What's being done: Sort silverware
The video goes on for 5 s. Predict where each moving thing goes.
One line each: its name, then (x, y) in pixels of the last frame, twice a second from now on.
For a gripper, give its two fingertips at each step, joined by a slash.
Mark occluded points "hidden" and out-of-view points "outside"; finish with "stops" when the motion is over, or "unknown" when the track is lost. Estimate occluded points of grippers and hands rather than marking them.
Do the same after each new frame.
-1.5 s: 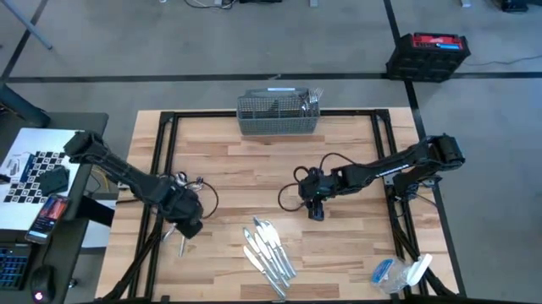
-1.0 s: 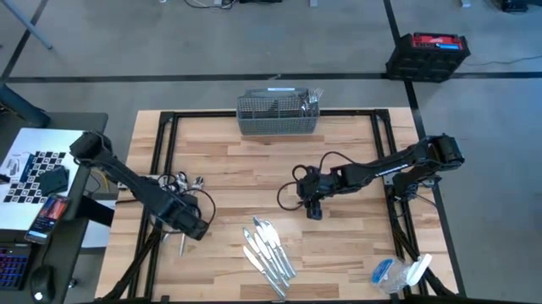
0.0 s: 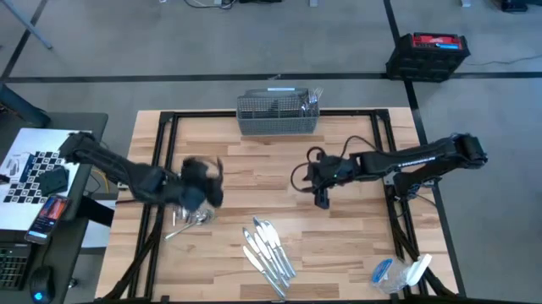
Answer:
metal spoon: (217, 182) (231, 145) (244, 109) (250, 106) (252, 110) stops
metal spoon: (187, 225) (187, 225) (187, 225) (187, 225) (187, 225) (187, 225) (187, 225) (187, 225) (187, 225) (187, 227) (204, 200)
robot's left gripper: (222, 182)/(222, 182) (233, 103)/(234, 103) (245, 94)/(246, 95) (239, 97)/(243, 101) (231, 113)/(234, 117) (234, 119)/(237, 124) (235, 131)/(238, 135) (223, 152)/(225, 157) (188, 219)/(189, 224) (183, 224)/(185, 229) (205, 237)/(205, 237)
robot's right gripper: (302, 190)/(303, 181) (301, 181)/(302, 174) (302, 181)/(304, 174) (308, 178)/(309, 171) (322, 153)/(324, 148) (332, 164)/(333, 159) (334, 175)/(335, 170) stops

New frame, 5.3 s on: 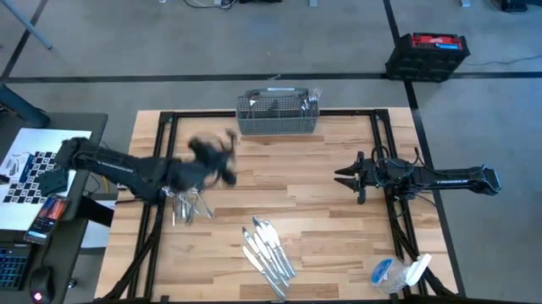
metal spoon: (230, 155) (238, 99) (243, 106) (244, 115) stops
metal spoon: (200, 199) (200, 199) (200, 199) (200, 199) (200, 199) (200, 199) (200, 199) (199, 199) (210, 192) (225, 144) (237, 107)
robot's left gripper: (235, 151)/(235, 151) (241, 95)/(241, 95) (242, 96)/(245, 99) (217, 154)/(221, 159) (191, 194)/(197, 197) (202, 199)/(208, 200) (200, 200)/(206, 200) (201, 197)/(206, 198) (214, 192)/(214, 192) (236, 137)/(236, 137) (237, 96)/(237, 96)

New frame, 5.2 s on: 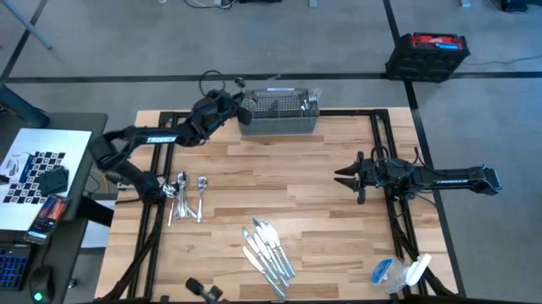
metal spoon: (244, 100) (248, 109) stops
metal spoon: (201, 198) (201, 198) (201, 198) (207, 185) (224, 150) (241, 115) (254, 101) (257, 109) (255, 114) stops
robot's left gripper: (244, 94)/(244, 94) (240, 102)/(244, 106) (197, 170)/(203, 173) (199, 192)/(205, 194) (210, 192)/(210, 192) (247, 94)/(247, 94) (254, 94)/(254, 94) (230, 106)/(236, 112) (190, 155)/(196, 159) (178, 203)/(184, 207) (190, 202)/(193, 208)

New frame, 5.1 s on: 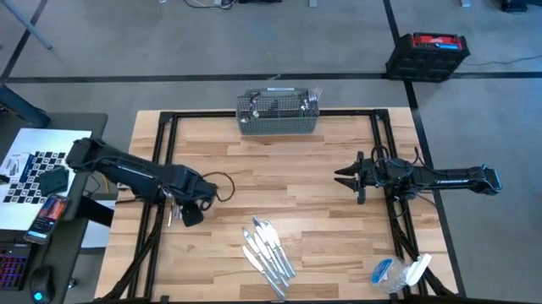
metal spoon: (180, 201) (188, 210) (208, 230) (216, 238) (217, 240) (217, 241) (216, 241) (219, 239) (221, 238) (225, 236) (232, 227)
round soup spoon: (181, 195) (186, 195) (192, 194) stops
robot's left gripper: (188, 203)/(191, 210) (192, 213)/(193, 220) (229, 215)/(229, 221) (215, 233)/(218, 238) (209, 250)/(213, 254) (211, 259)/(215, 263) (196, 245)/(199, 250) (203, 234)/(207, 239) (205, 245)/(209, 250) (203, 229)/(207, 234) (224, 208)/(228, 212)

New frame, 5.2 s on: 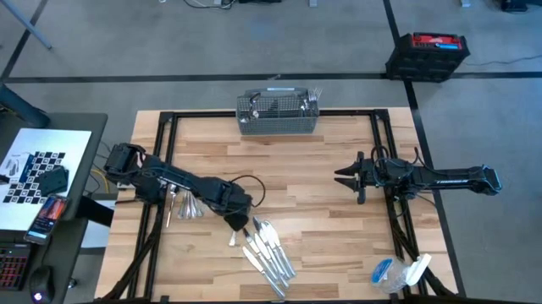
metal spoon: (235, 223) (236, 222) (237, 214) (242, 174) (247, 135) (250, 107) (247, 115) stops
round soup spoon: (192, 194) (192, 194) (192, 194) (192, 194) (192, 194) (192, 194) (192, 194) (192, 194) (192, 193) (203, 184) (223, 134)
round soup spoon: (185, 195) (185, 195) (185, 195) (185, 195) (185, 195) (185, 195) (185, 195) (185, 195) (187, 192) (189, 186) (190, 185)
robot's left gripper: (228, 211)/(232, 215) (238, 214)/(243, 217) (239, 211)/(240, 212) (256, 118)/(256, 118) (254, 85)/(254, 85) (240, 93)/(245, 99) (191, 164)/(200, 167) (191, 195)/(198, 198) (194, 191)/(198, 193) (206, 185)/(206, 185) (242, 127)/(242, 127)

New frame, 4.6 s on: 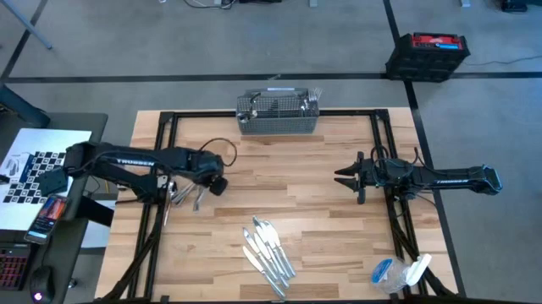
round soup spoon: (206, 182) (228, 122) (244, 98) (246, 106) stops
round soup spoon: (191, 187) (191, 187) (191, 187) (191, 187) (191, 187) (191, 187) (191, 186) (193, 184) (232, 112) (240, 95) (245, 109)
robot's left gripper: (211, 180)/(211, 180) (242, 109)/(242, 109) (243, 90)/(243, 90) (237, 96)/(243, 100) (202, 170)/(208, 173) (189, 186)/(195, 190) (191, 187)/(196, 191) (203, 186)/(203, 186) (240, 114)/(240, 114) (241, 89)/(241, 90) (237, 101)/(242, 106)

